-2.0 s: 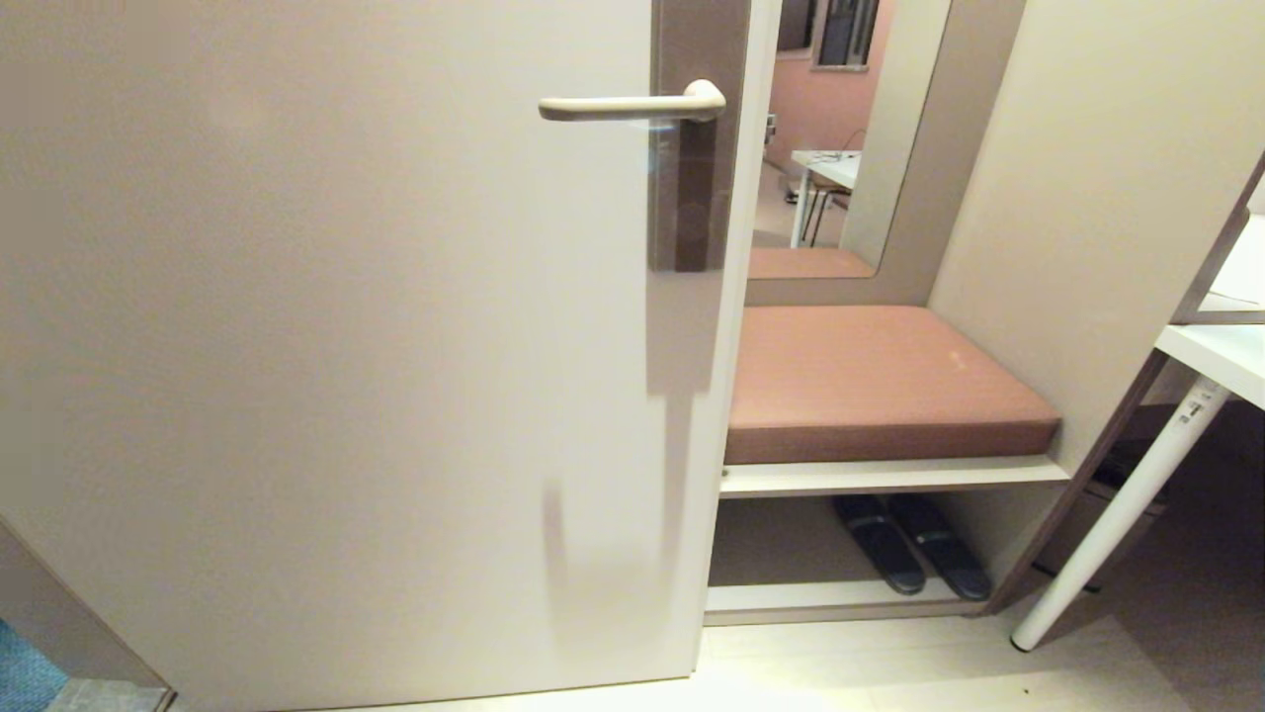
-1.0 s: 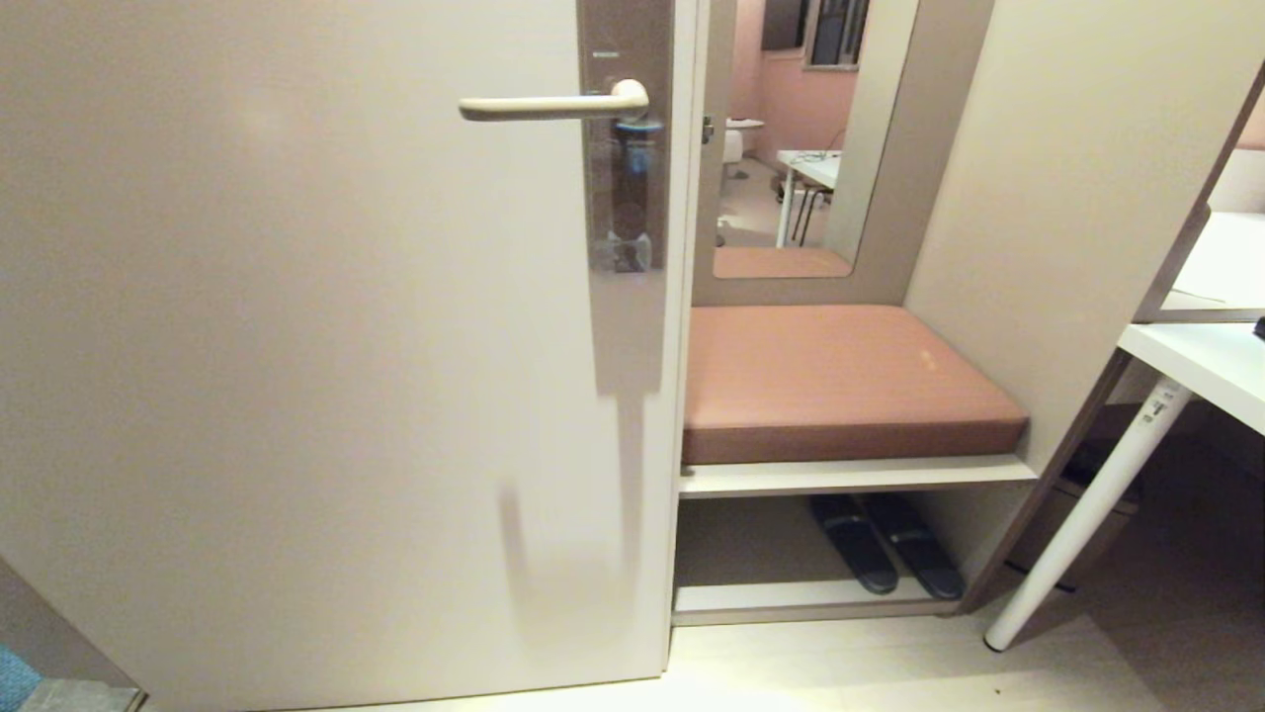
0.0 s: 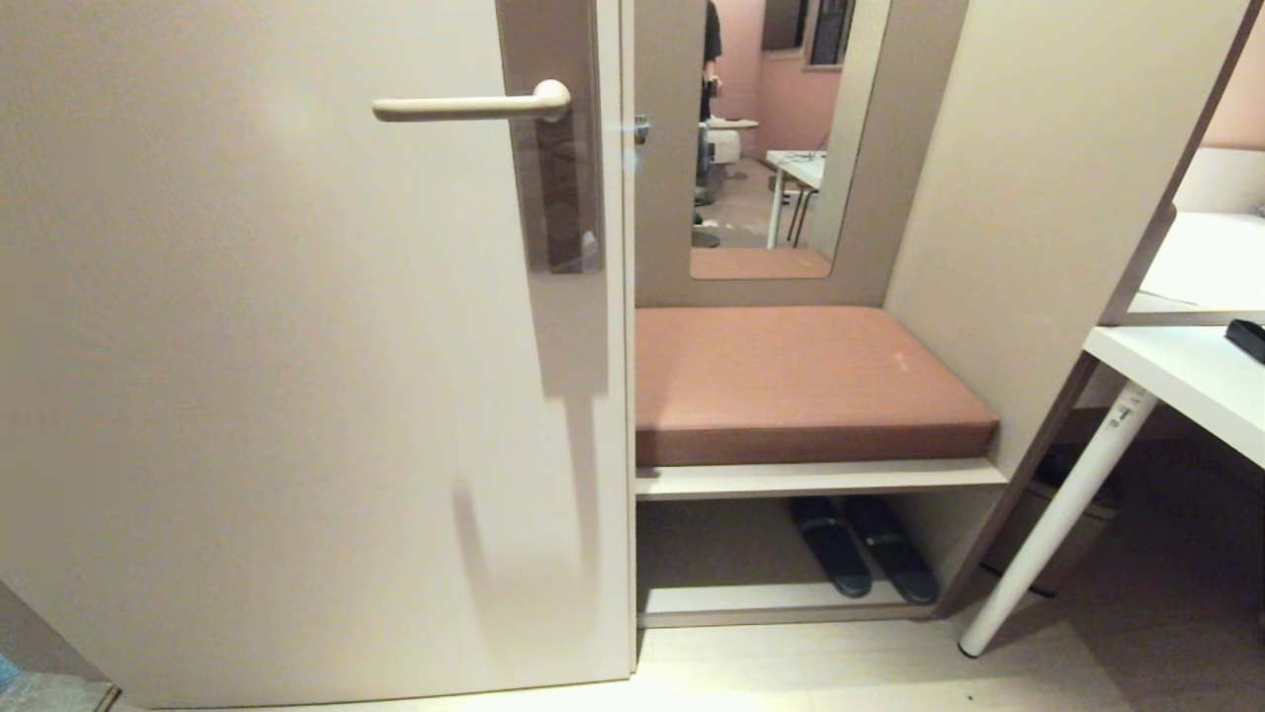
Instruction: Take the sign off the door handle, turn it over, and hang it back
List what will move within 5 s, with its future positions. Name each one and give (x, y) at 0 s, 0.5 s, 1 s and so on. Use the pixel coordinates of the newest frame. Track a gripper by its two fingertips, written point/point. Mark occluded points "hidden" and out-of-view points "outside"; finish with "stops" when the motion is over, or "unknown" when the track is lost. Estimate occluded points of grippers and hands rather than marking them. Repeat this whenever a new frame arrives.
blue-grey do-not-disturb sign: hidden hidden hidden hidden hidden hidden hidden (1263, 233) (1225, 221) (1198, 213) (1172, 206)
robot's left gripper: outside outside outside outside outside outside outside outside outside outside (30, 696)/(33, 698)
robot's right gripper: outside outside outside outside outside outside outside (1232, 246)/(1235, 245) (1162, 252)/(1164, 251) (1108, 240)/(1110, 239) (1089, 242)/(1091, 241)

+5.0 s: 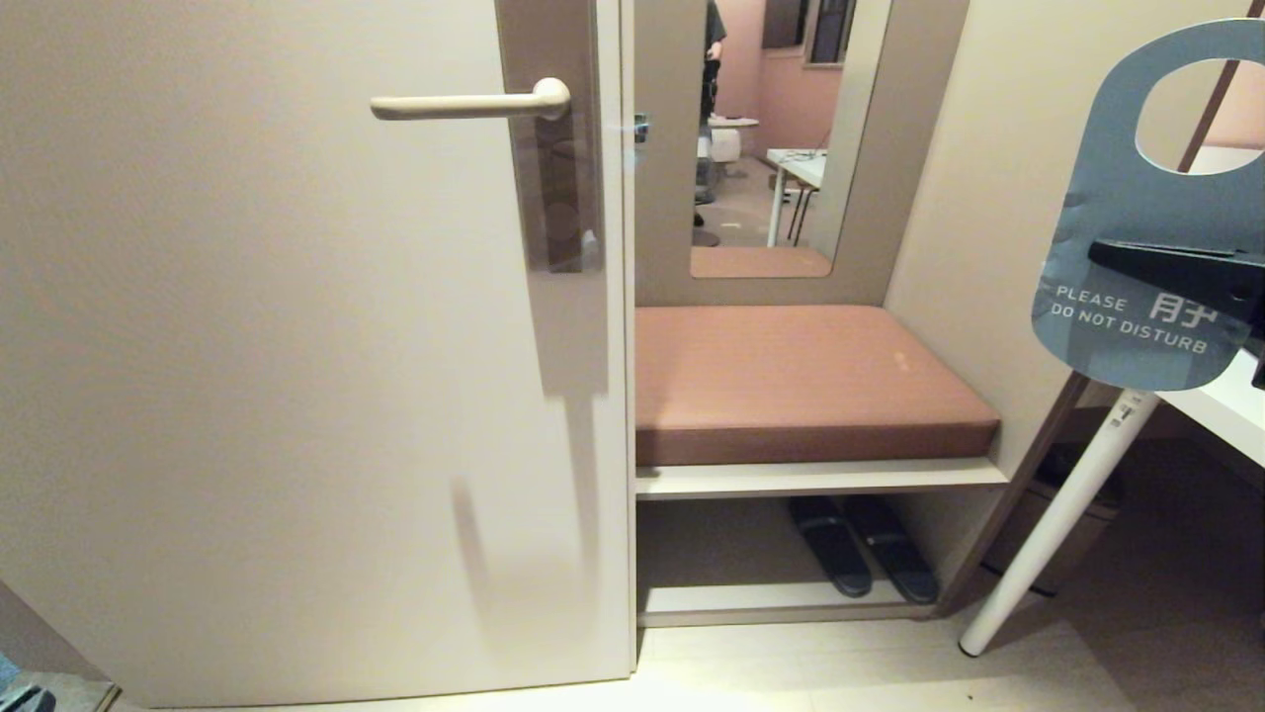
blue-grey do-not-disturb sign: (1172, 206) (1154, 206) (1083, 186) (983, 185) (878, 172) (828, 193) (790, 209) (768, 218) (742, 218) (715, 217) (694, 231)
robot's left gripper: (30, 696)/(33, 698) (178, 502)/(180, 503) (389, 345)/(390, 346) (480, 335)/(481, 337) (546, 356)/(547, 357) (584, 369)/(585, 370) (597, 378)/(606, 390) (597, 341)/(641, 398) (619, 347)/(680, 431) (630, 356)/(698, 453) (660, 368)/(737, 485)
robot's right gripper: (1089, 242)/(1091, 241) (1072, 247)/(1073, 245) (987, 236)/(988, 234) (887, 250)/(887, 248) (792, 225)/(793, 223) (729, 254)/(730, 252) (717, 268)/(718, 266) (699, 282)/(700, 280) (655, 295)/(656, 293) (630, 299)/(631, 297) (602, 313)/(603, 310)

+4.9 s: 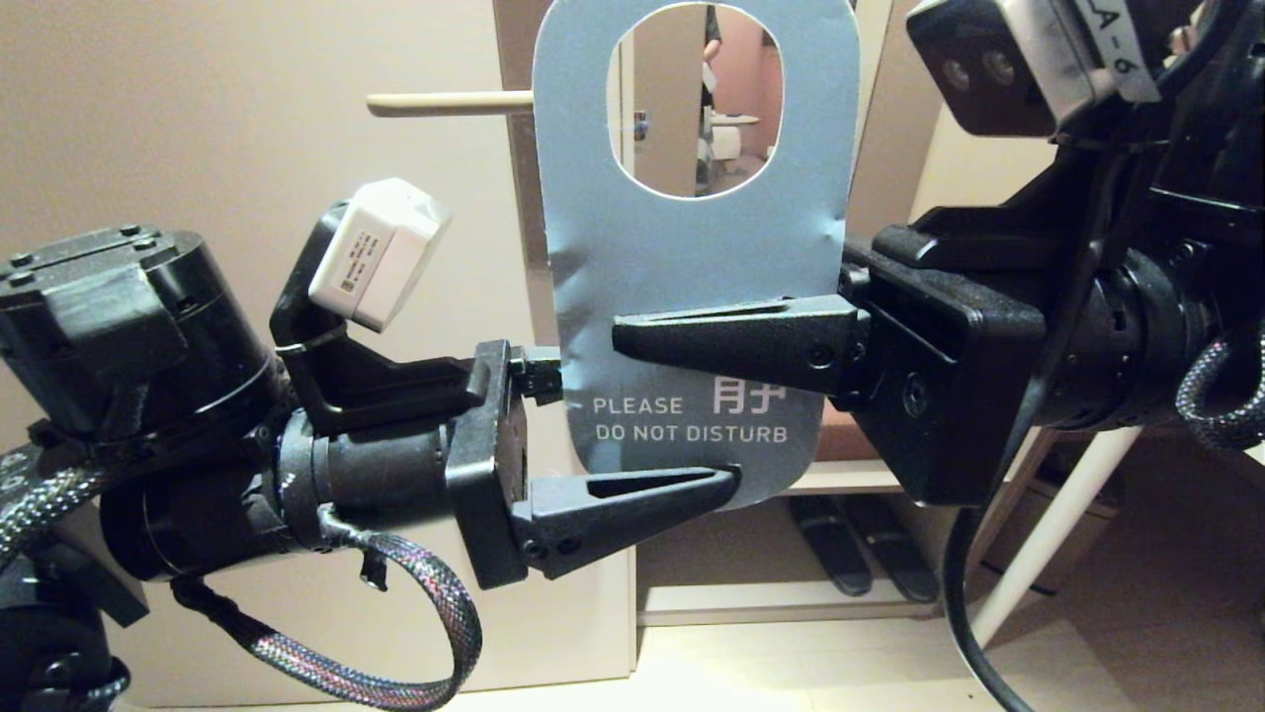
blue-grey do-not-disturb sign: (696, 229) (681, 241) (668, 252) (661, 259) (655, 266) (649, 272) (645, 279) (640, 285) (635, 282) stops
robot's left gripper: (658, 367)/(735, 481) (665, 376)/(745, 504) (679, 387)/(763, 530) (679, 386)/(764, 532) (683, 389)/(771, 547) (693, 396)/(784, 563) (698, 398)/(792, 571) (713, 422)/(771, 531) (731, 455)/(744, 479) (734, 458)/(747, 483) (738, 479)/(751, 506)
robot's right gripper: (605, 319)/(606, 316) (594, 334)/(595, 331) (581, 345)/(582, 342) (572, 366)/(574, 363) (571, 374)/(572, 371) (564, 374)/(566, 370) (563, 378)/(564, 374) (559, 387)/(561, 383) (558, 389)/(559, 384) (558, 388)/(560, 384) (557, 392)/(578, 347)

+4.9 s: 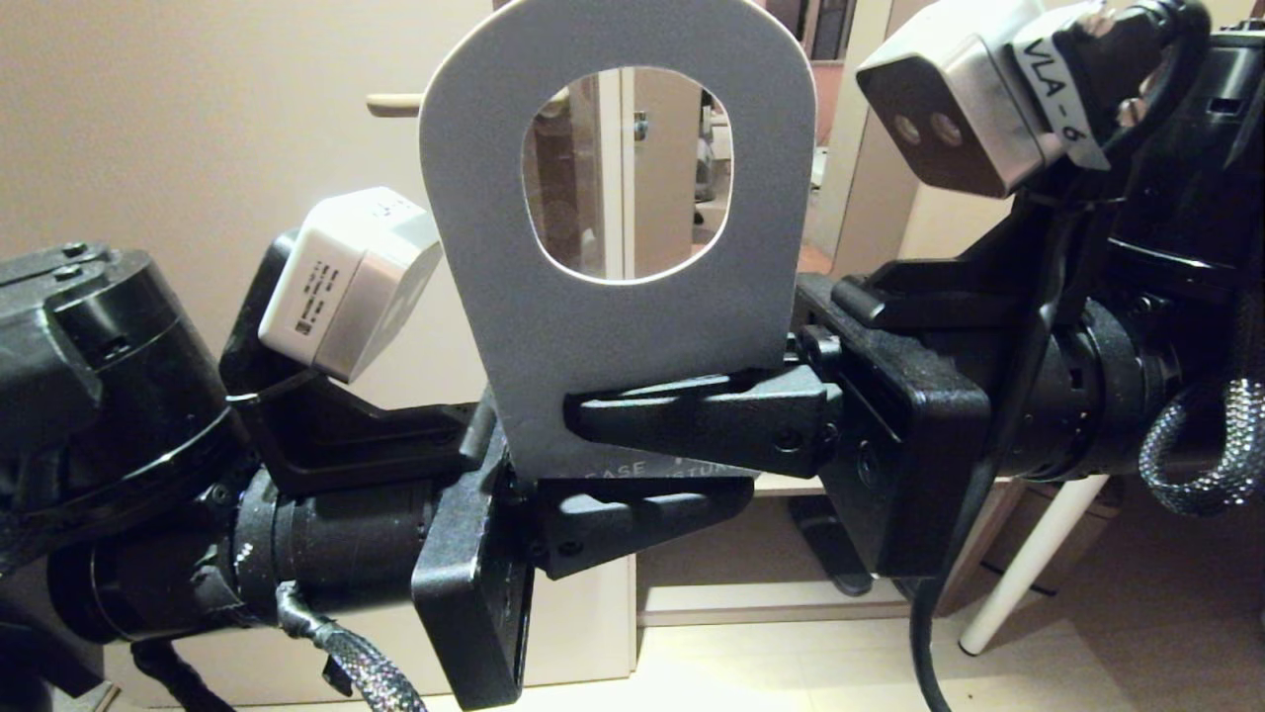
blue-grey do-not-disturb sign: (625, 277) (625, 307) (611, 334) (581, 322) (569, 312) (545, 300) (521, 288) (482, 306) (409, 337) (331, 362) (268, 453)
robot's left gripper: (739, 473)/(752, 499) (731, 511)/(744, 541) (699, 496)/(710, 522) (671, 469)/(681, 490) (659, 459)/(668, 478) (654, 460)/(663, 478) (648, 465)/(657, 481) (638, 502)/(646, 522) (606, 546)/(611, 570) (573, 546)/(575, 574) (511, 613)/(506, 651)
robot's right gripper: (559, 388)/(574, 355) (543, 424)/(588, 326) (539, 428)/(594, 294) (553, 431)/(605, 279) (572, 452)/(618, 285) (599, 466)/(635, 298) (685, 363)/(706, 267) (782, 335)/(792, 279) (853, 272)/(854, 272) (1055, 363)/(1057, 362) outside

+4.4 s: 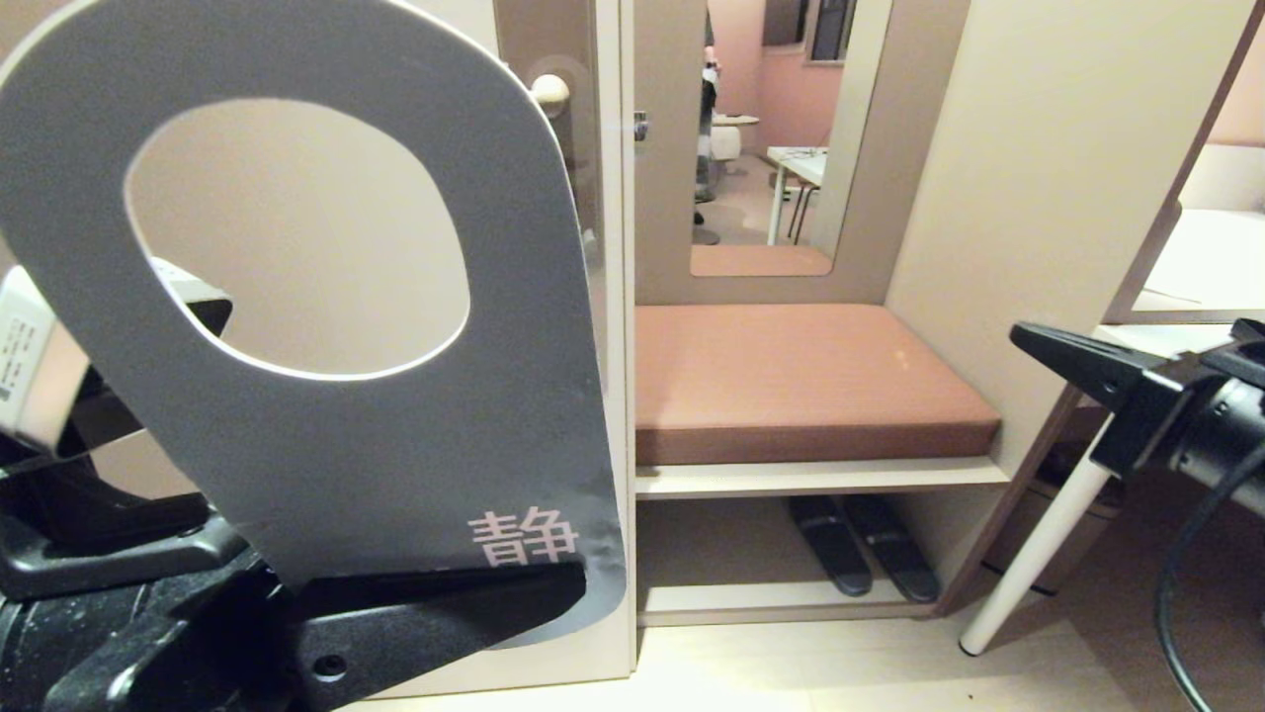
blue-grey do-not-disturb sign: (344, 344) (281, 434) (217, 525) (162, 604) (214, 530) (266, 456) (318, 405) (320, 389) (293, 337) (272, 259) (285, 205)
robot's left gripper: (579, 546)/(581, 573) (531, 585)/(529, 619) (463, 669)/outside (465, 687)/outside (466, 627)/(464, 664) (428, 499)/(434, 517) (425, 463)/(434, 474) (393, 446)/(404, 454) (356, 395)/(369, 400) (331, 341)/(345, 343) (335, 295)/(350, 296)
robot's right gripper: (1014, 326)/(1016, 326) (1244, 493)/(1247, 493) outside outside stops

